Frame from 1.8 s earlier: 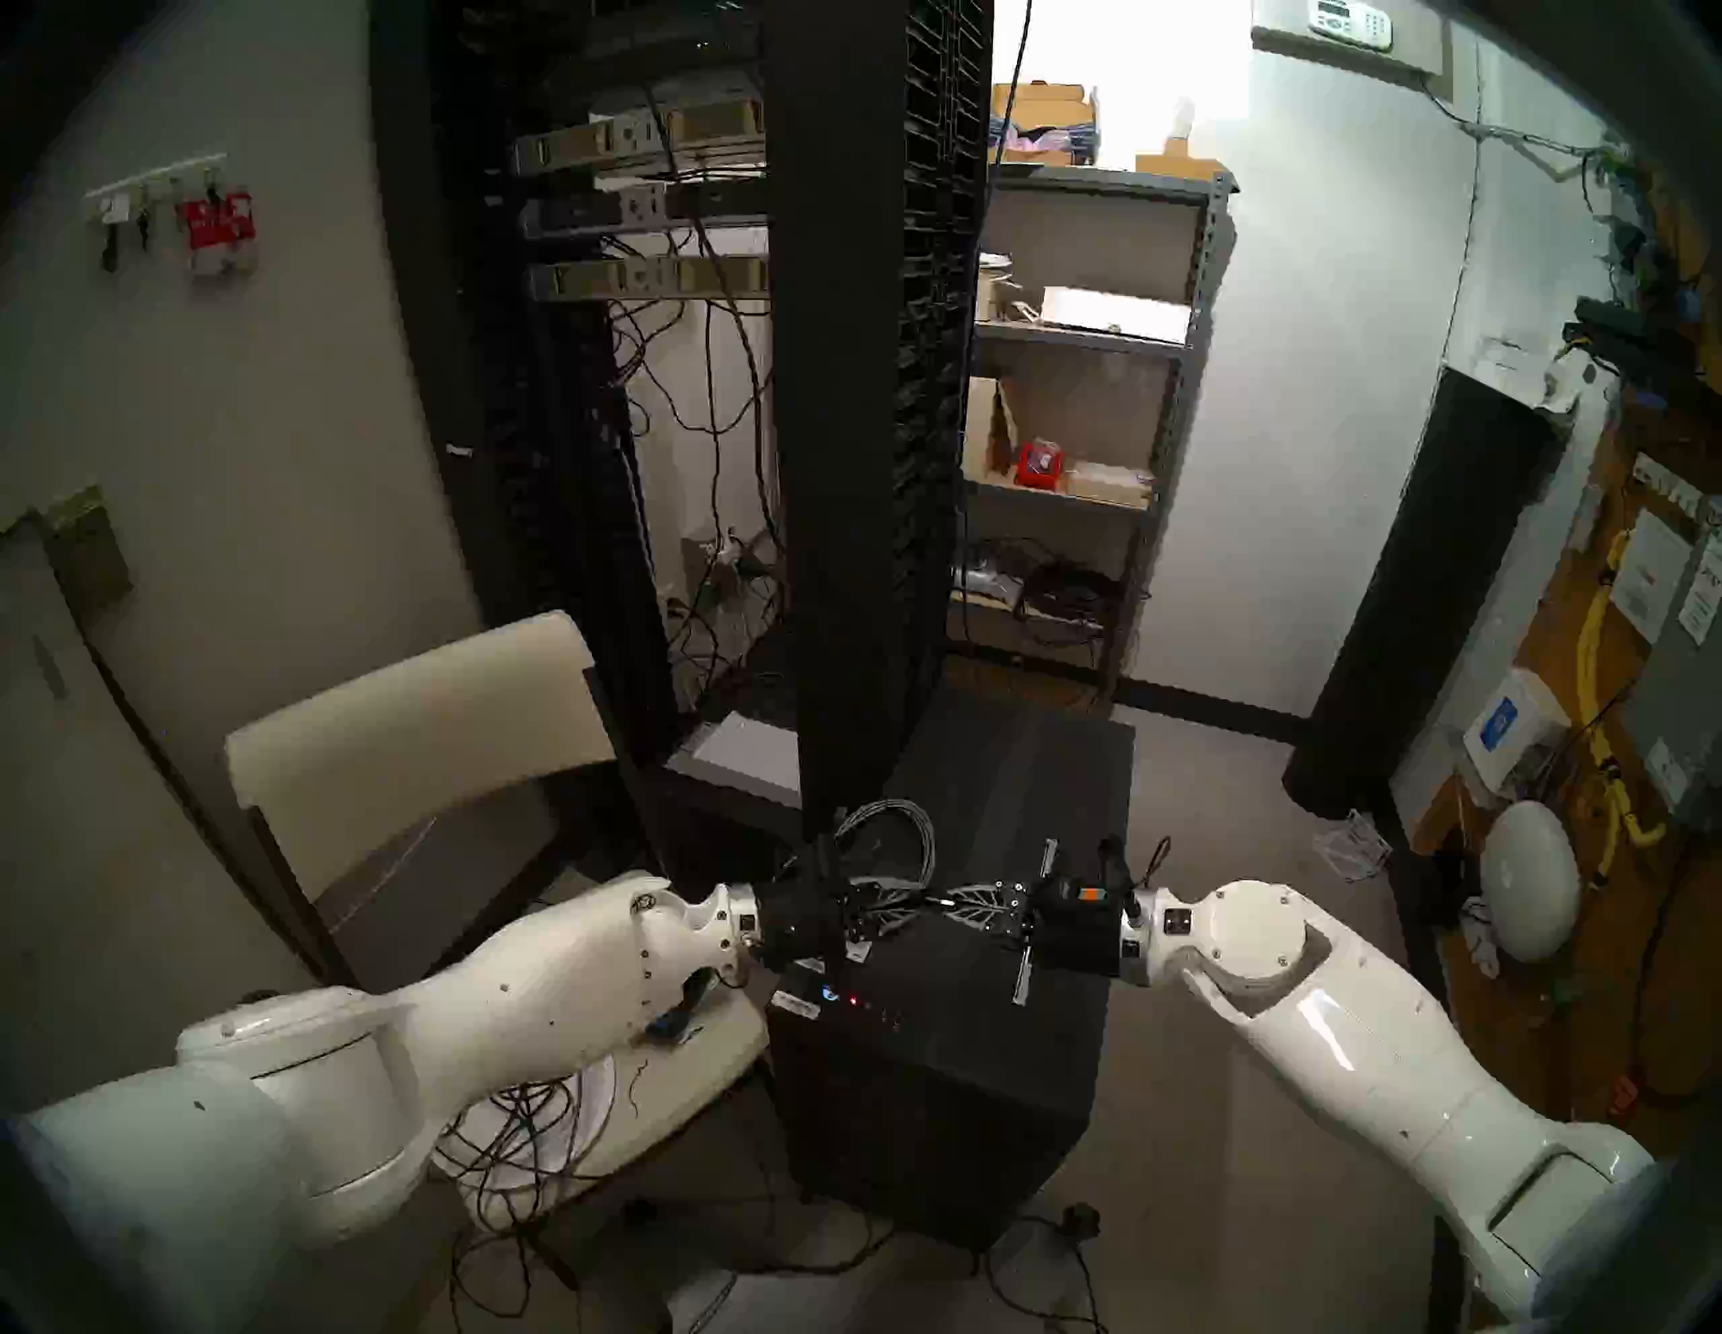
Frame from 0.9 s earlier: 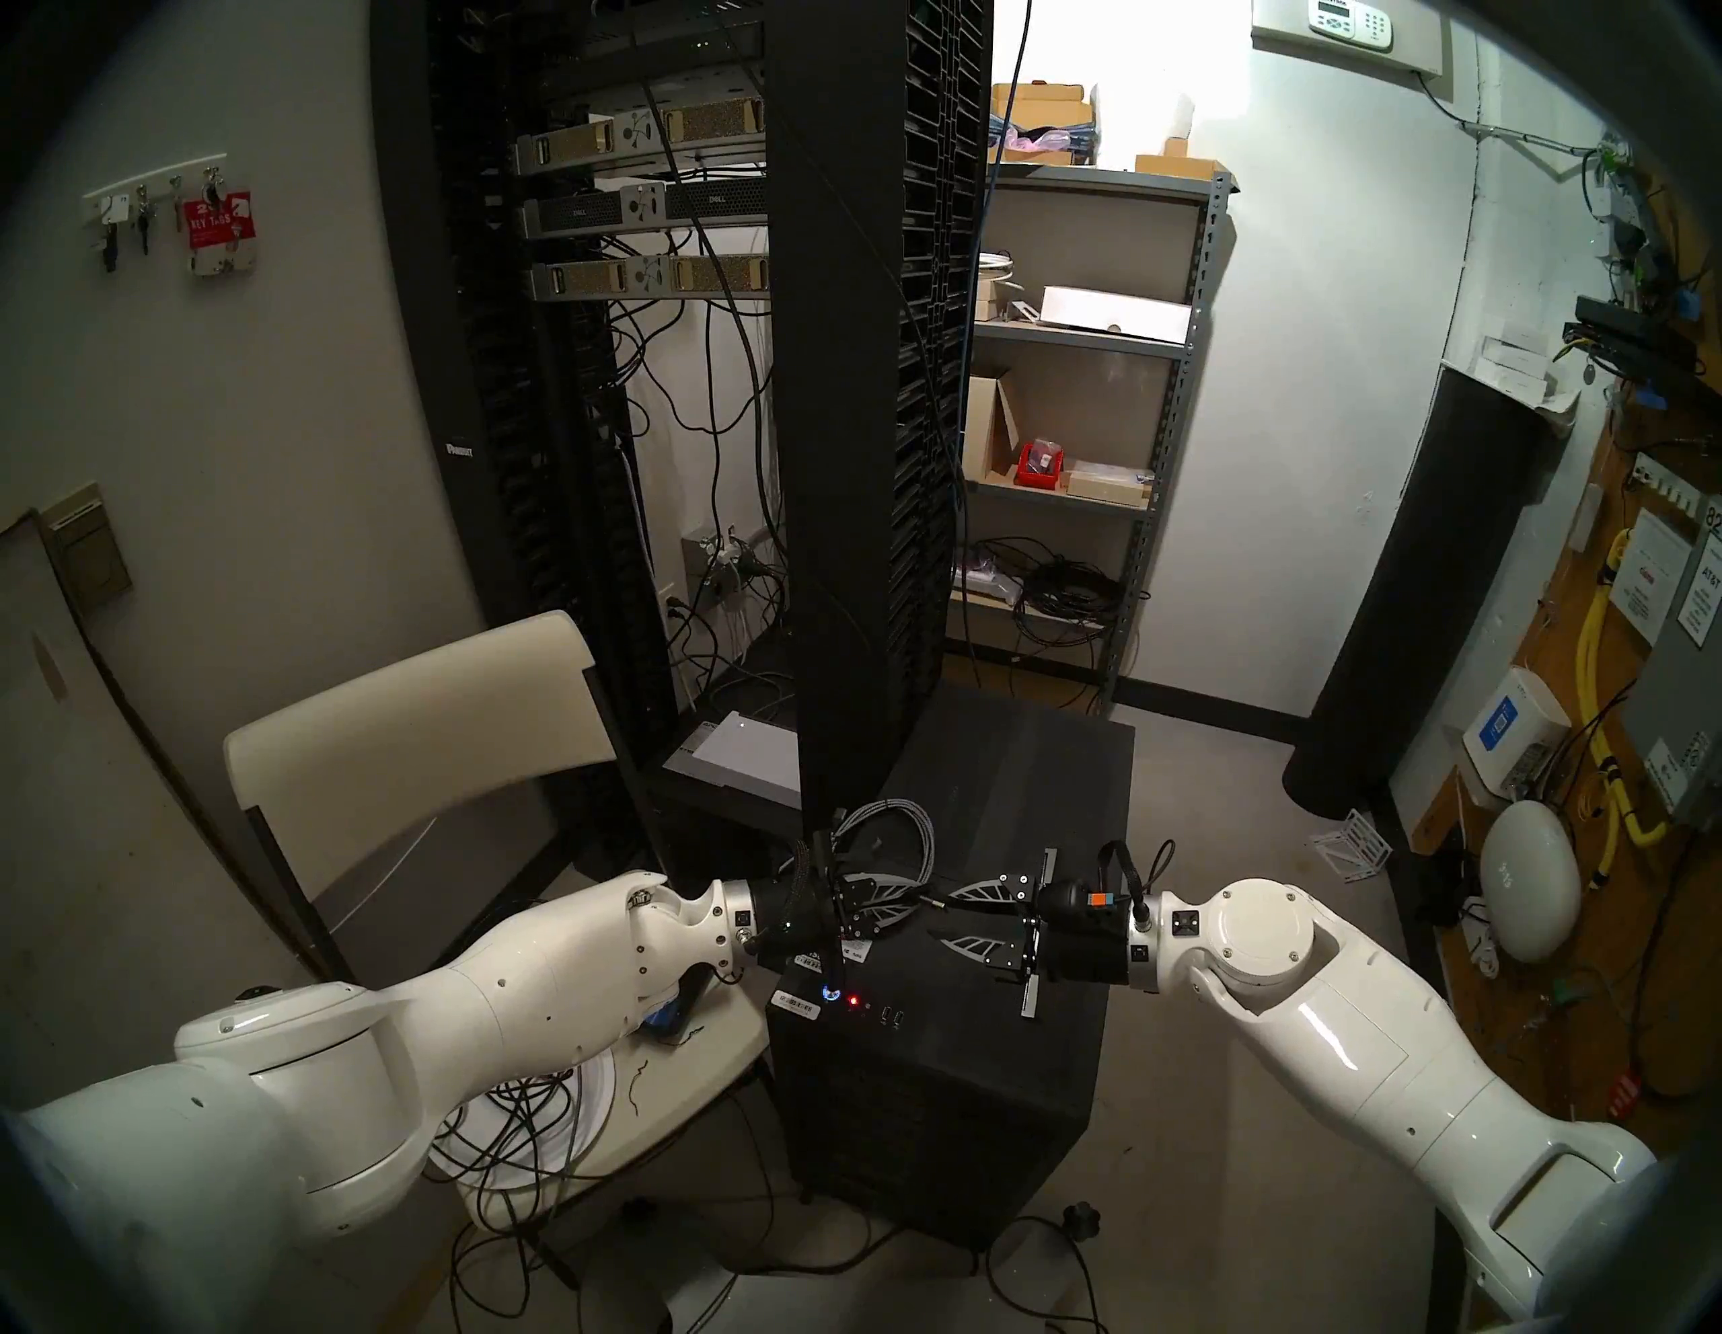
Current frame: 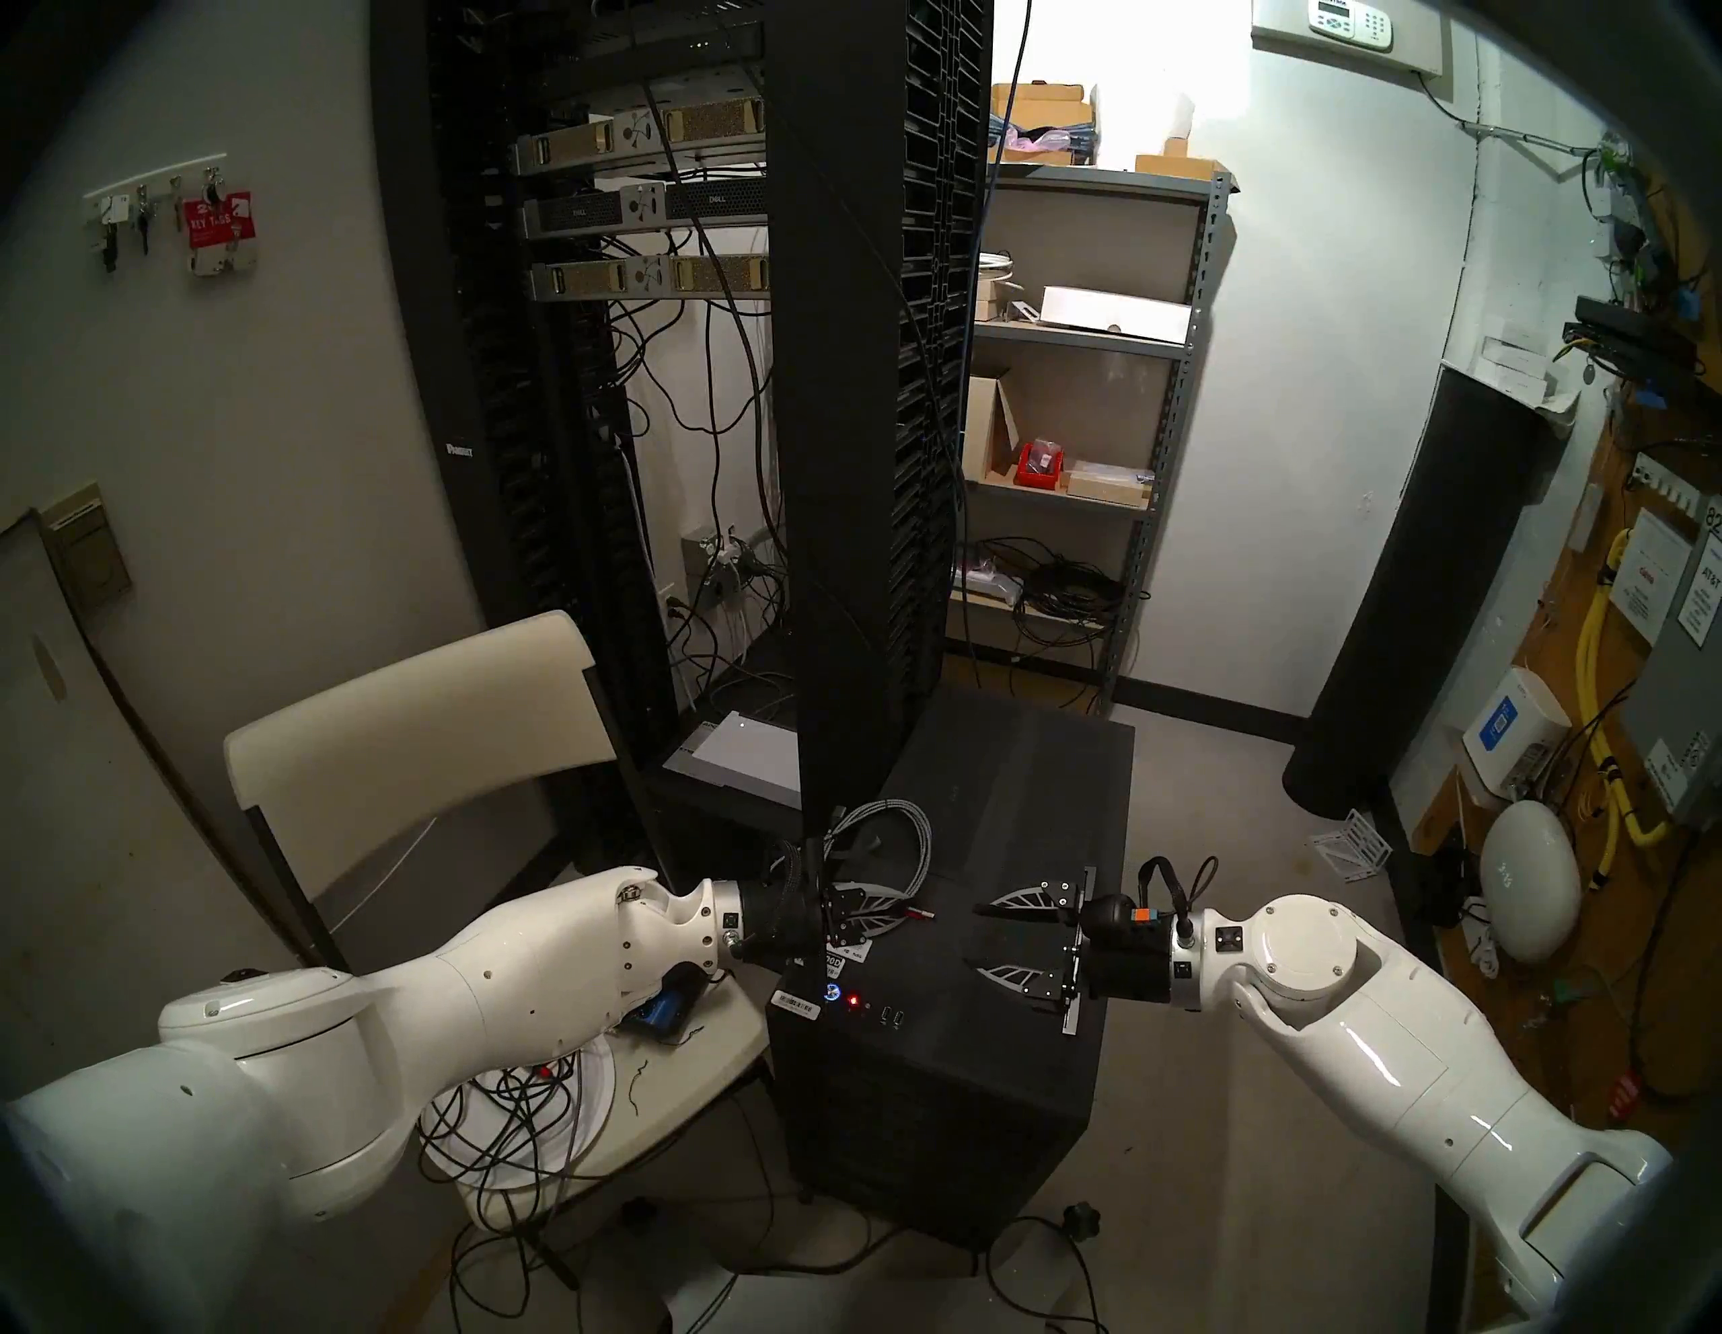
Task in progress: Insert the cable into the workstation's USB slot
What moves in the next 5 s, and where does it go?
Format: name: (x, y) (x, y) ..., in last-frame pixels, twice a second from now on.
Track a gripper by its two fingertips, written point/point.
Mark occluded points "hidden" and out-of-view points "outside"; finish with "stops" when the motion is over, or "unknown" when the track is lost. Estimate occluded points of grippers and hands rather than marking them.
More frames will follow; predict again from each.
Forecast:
robot's left gripper: (913, 898)/(913, 893) (919, 941)/(920, 937) (914, 969)/(916, 965) (907, 997)/(910, 994) (921, 998)/(924, 997) (902, 1004)/(905, 1005) (895, 989)/(897, 990) stops
robot's right gripper: (979, 908)/(968, 959) (974, 902)/(961, 951) (962, 900)/(949, 943) (960, 897)/(947, 934) (955, 883)/(940, 917) (959, 860)/(937, 893) (931, 872)/(921, 891) (904, 901)/(899, 918) (890, 929)/(889, 946) (924, 886)/(913, 932) (901, 917)/(894, 959)

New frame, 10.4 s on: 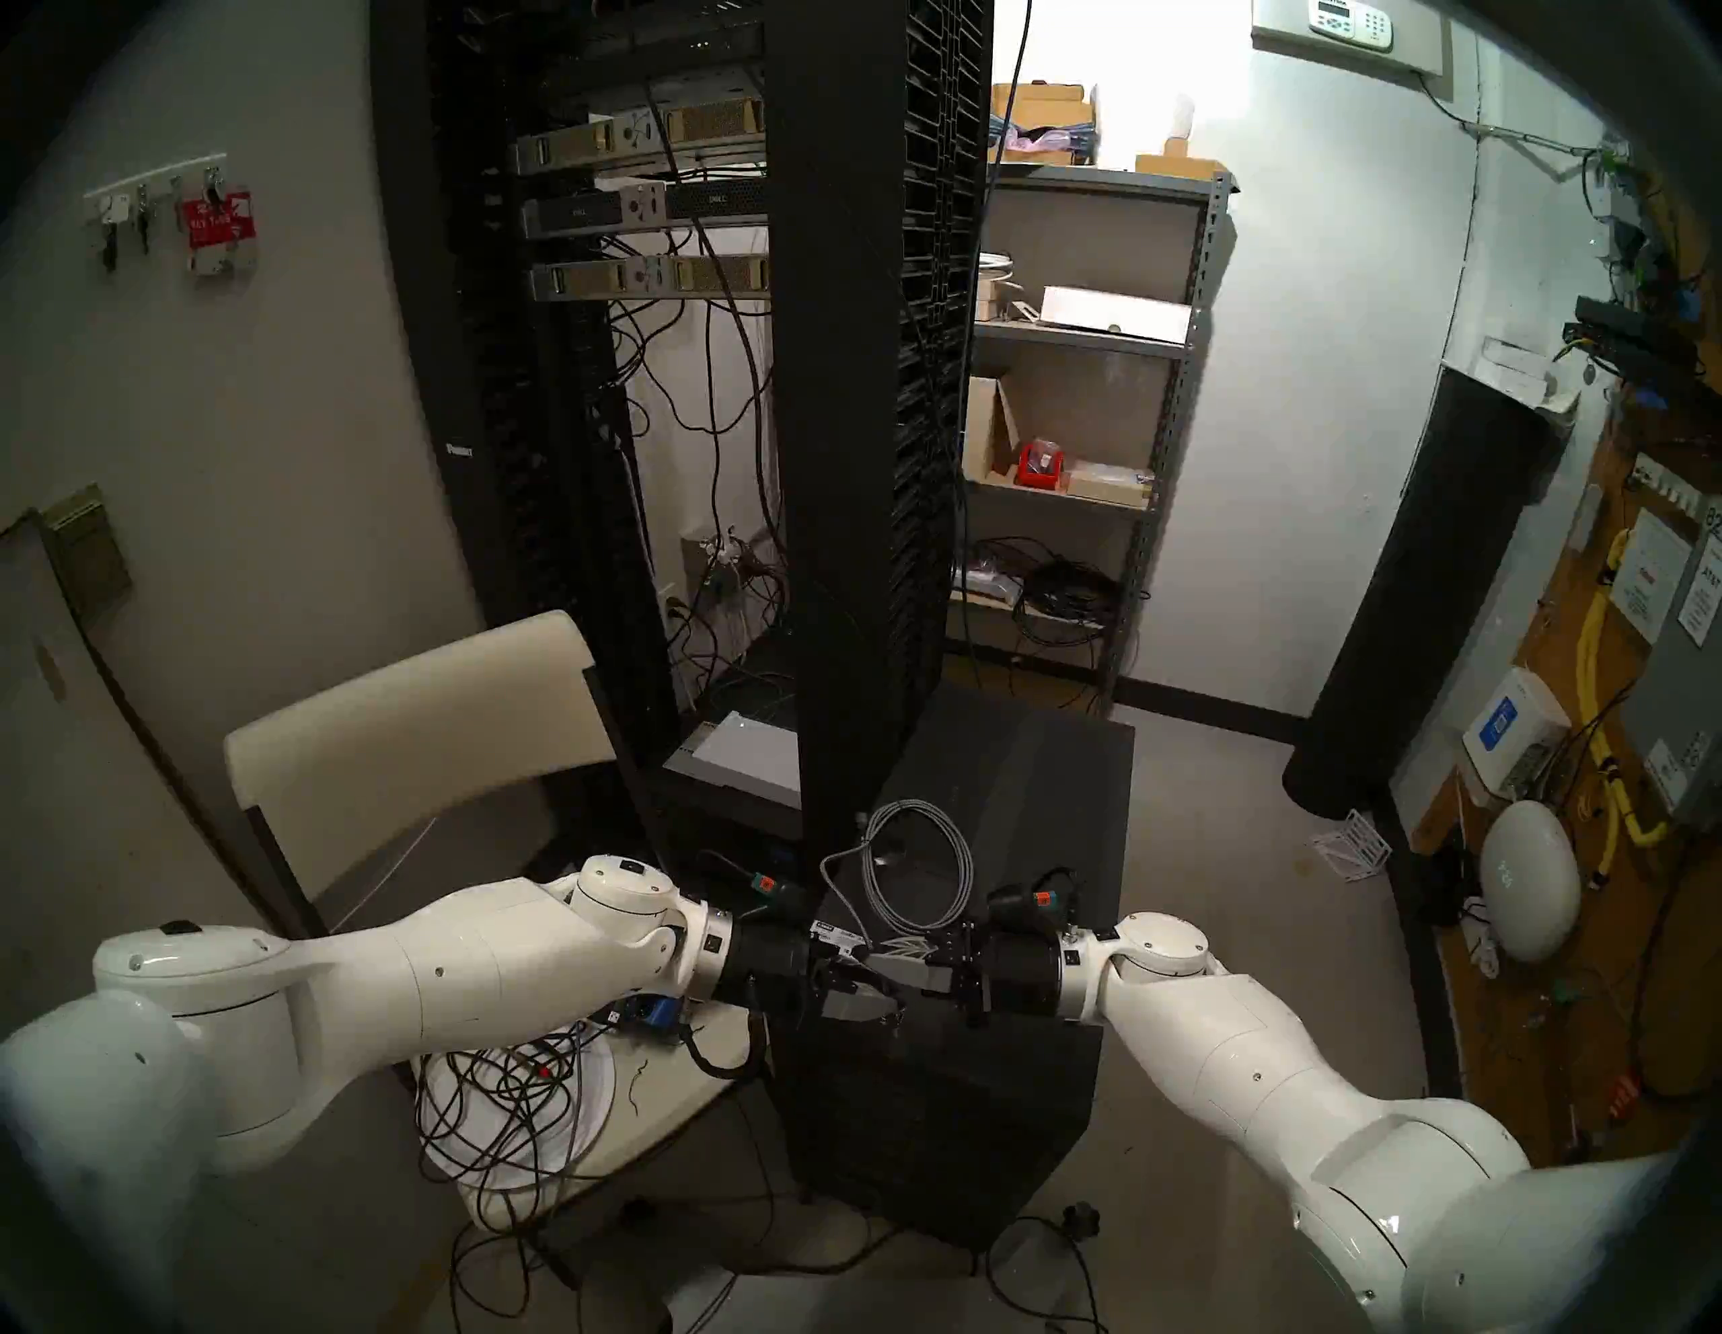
robot's left gripper: (889, 980)/(904, 1005) (891, 984)/(896, 992) (888, 985)/(893, 994) (882, 989)/(889, 1000) (892, 984)/(914, 1006) (860, 973)/(898, 986) (859, 970)/(898, 981) (851, 977)/(890, 991) (853, 952)/(899, 972) (856, 933)/(908, 964) (852, 911)/(903, 946)
robot's right gripper: (861, 952)/(860, 953) (863, 950)/(863, 951) (874, 949)/(874, 951) (884, 948)/(883, 950) (879, 922)/(878, 924) (872, 910)/(871, 912) (875, 903)/(874, 905) (881, 902)/(881, 904) (877, 896)/(877, 898) (862, 896)/(861, 898) (858, 899)/(857, 901)

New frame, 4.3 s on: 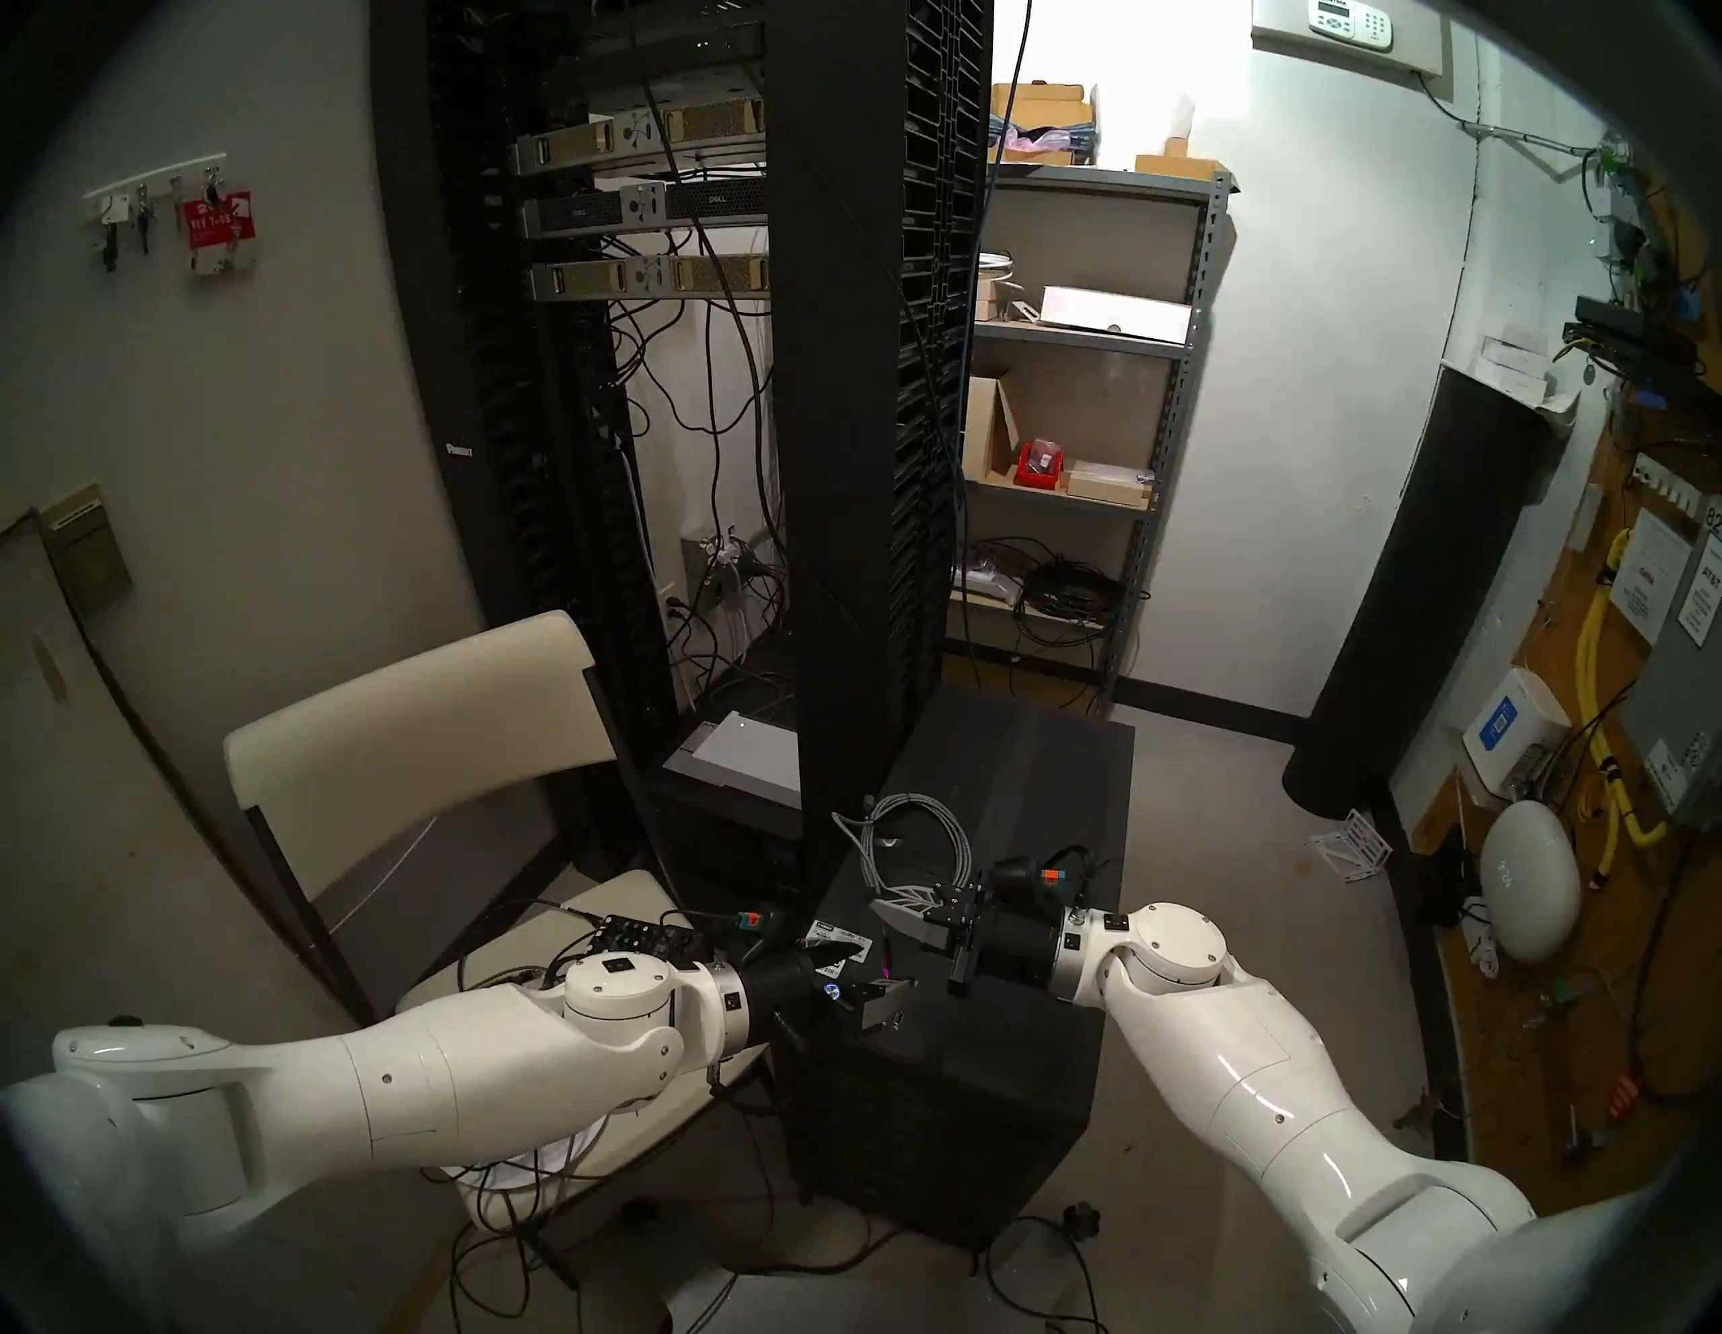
coiled grey USB cable: (909, 863) (911, 862) (912, 861) (914, 862) (917, 863) (920, 867) (923, 872) (926, 877) (933, 879) (941, 881) (947, 882)
robot's left gripper: (858, 946)/(908, 975) (852, 914)/(905, 950) (865, 919)/(895, 941) (880, 934)/(893, 943) (880, 945)/(886, 949) (887, 959)/(890, 964) (884, 979)/(887, 984) (895, 999)/(897, 1004) stops
robot's right gripper: (867, 894)/(866, 896) (858, 898)/(858, 900) (861, 897)/(860, 899) (864, 894)/(864, 896) (862, 907)/(861, 909) (863, 921)/(862, 922) (859, 936)/(858, 938) (860, 949)/(859, 951) (873, 962)/(872, 964) (881, 979)/(879, 989) (878, 990)/(873, 1010)

